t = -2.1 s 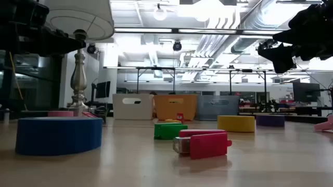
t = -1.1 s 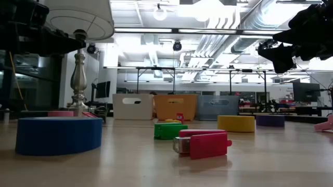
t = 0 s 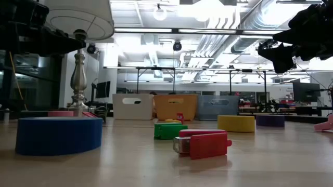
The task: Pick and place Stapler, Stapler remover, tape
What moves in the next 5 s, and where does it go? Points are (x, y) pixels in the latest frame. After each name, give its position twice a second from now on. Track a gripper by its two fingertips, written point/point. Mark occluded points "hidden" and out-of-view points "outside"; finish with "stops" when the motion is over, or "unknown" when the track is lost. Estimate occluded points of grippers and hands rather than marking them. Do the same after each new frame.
purple tape roll: (271, 121) (271, 121) (271, 121) (271, 121) (271, 121) (271, 121) (271, 121) (271, 121) (281, 121) (272, 114) (236, 87)
robot's right gripper: (271, 41)/(258, 55) (271, 41)/(258, 55) (271, 40)/(258, 56) (270, 39)/(259, 57) (264, 43)/(259, 65) (265, 80)/(274, 93) (269, 100)/(283, 106) (276, 118)/(290, 119) (283, 125)/(294, 125) (278, 121)/(280, 121) (238, 89)/(240, 90)

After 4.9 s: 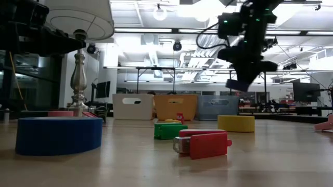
purple tape roll: (237, 86) (228, 95) (218, 105) hidden hidden hidden hidden hidden hidden hidden hidden
yellow tape roll: (236, 124) (236, 124) (236, 124) (236, 124) (236, 124) (236, 124) (236, 124) (236, 124) (236, 124) (233, 115) (228, 102)
robot's right gripper: (241, 91)/(243, 91) (220, 93)/(222, 92) (219, 103)/(221, 103) (218, 103)/(223, 102) (220, 84)/(224, 84) (228, 63)/(226, 65) (251, 70)/(243, 73) (256, 104)/(245, 104) (251, 114)/(239, 112) (249, 129)/(237, 126) (239, 122)/(237, 121)

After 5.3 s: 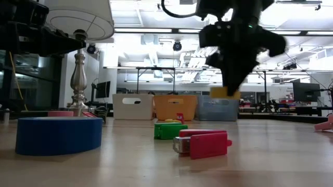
yellow tape roll: (225, 94) (223, 96) (220, 98) (217, 102) (216, 109) stops
robot's right gripper: (228, 95)/(227, 95) (217, 85)/(217, 85) (214, 94)/(215, 94) (213, 102)/(215, 102) (210, 101)/(215, 101) (206, 88)/(202, 87) (197, 91)/(187, 88) (188, 109)/(177, 105) (188, 121)/(177, 117) (185, 121)/(176, 118) (182, 119)/(179, 118)

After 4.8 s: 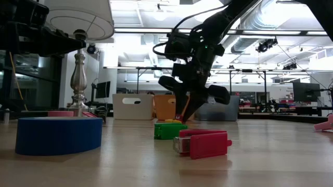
pink staple remover: (179, 118) (178, 105) (176, 86) (180, 92) hidden hidden hidden hidden hidden hidden hidden
robot's right gripper: (183, 121)/(178, 119) (178, 101)/(175, 100) (180, 88)/(179, 87) (181, 93)/(181, 92) (180, 93)/(179, 91) (176, 84)/(170, 83) (182, 84)/(168, 81) (173, 105)/(159, 100) (185, 128)/(159, 118) (186, 129)/(164, 122) (184, 130)/(165, 124)

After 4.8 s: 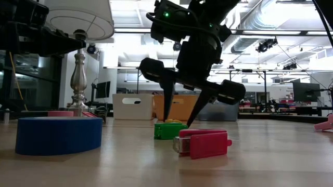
yellow stapler: (173, 123) (174, 123) (176, 124) (176, 114) (176, 105) (175, 95) hidden hidden hidden hidden hidden
robot's right gripper: (185, 131)/(166, 124) (183, 130)/(166, 125) (179, 129)/(174, 127) (174, 100)/(172, 99) (181, 84)/(181, 84) (177, 97)/(179, 98) (177, 101)/(182, 102) (174, 92)/(182, 95) (181, 75)/(185, 79) (185, 64)/(181, 69) (188, 59)/(180, 60)

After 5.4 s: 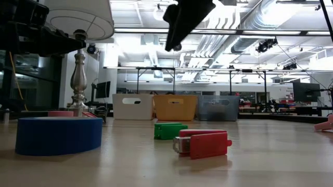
green stapler: (171, 131) (171, 131) (171, 131) (171, 131) (171, 131) (171, 131) (173, 105) (175, 79) (177, 76) (178, 85) (177, 94)
robot's right gripper: (175, 45)/(169, 50) (171, 56)/(160, 62) (187, 106)/(169, 104) (189, 128)/(169, 123) (185, 137)/(171, 132) (182, 136)/(175, 133) (180, 119)/(176, 118) (183, 80)/(181, 81) (183, 76)/(183, 76) (180, 83)/(181, 83) (176, 94)/(178, 96)

